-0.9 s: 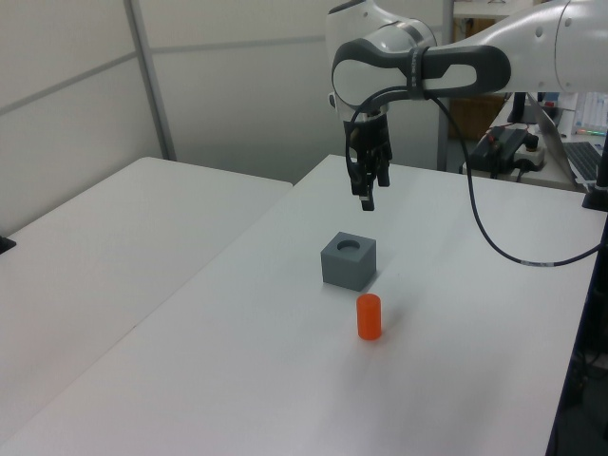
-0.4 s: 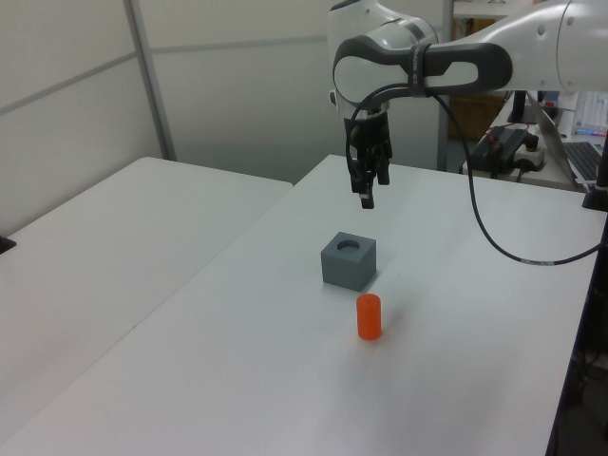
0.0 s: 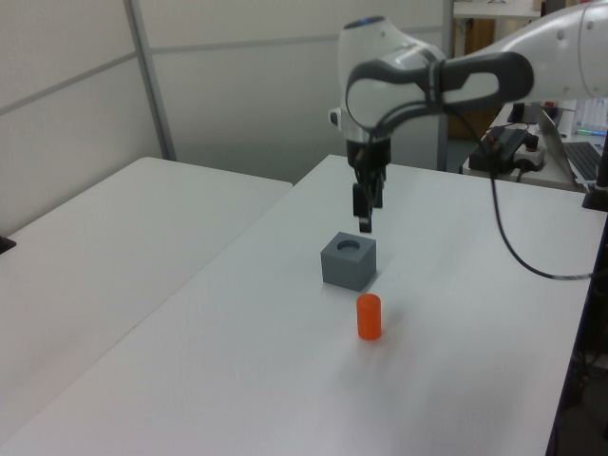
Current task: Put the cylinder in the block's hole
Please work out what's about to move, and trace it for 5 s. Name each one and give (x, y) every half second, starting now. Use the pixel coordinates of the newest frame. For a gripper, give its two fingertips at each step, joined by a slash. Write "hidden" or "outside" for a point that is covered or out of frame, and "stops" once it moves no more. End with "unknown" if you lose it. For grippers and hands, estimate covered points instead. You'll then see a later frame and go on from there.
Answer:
orange cylinder: (369, 316) (369, 316) (369, 316) (366, 310) (356, 274) (351, 235) (344, 228) (346, 229) (349, 232) stops
gripper: (377, 208)/(367, 231) (382, 255)/(378, 282) (372, 289)/(370, 318) (369, 299)/(369, 319) (359, 274)/(357, 290) (361, 207)/(352, 218) (349, 214)/(340, 225) (353, 213)/(343, 224) (357, 217)/(347, 228) (358, 218)/(347, 230) (369, 184)/(351, 203)

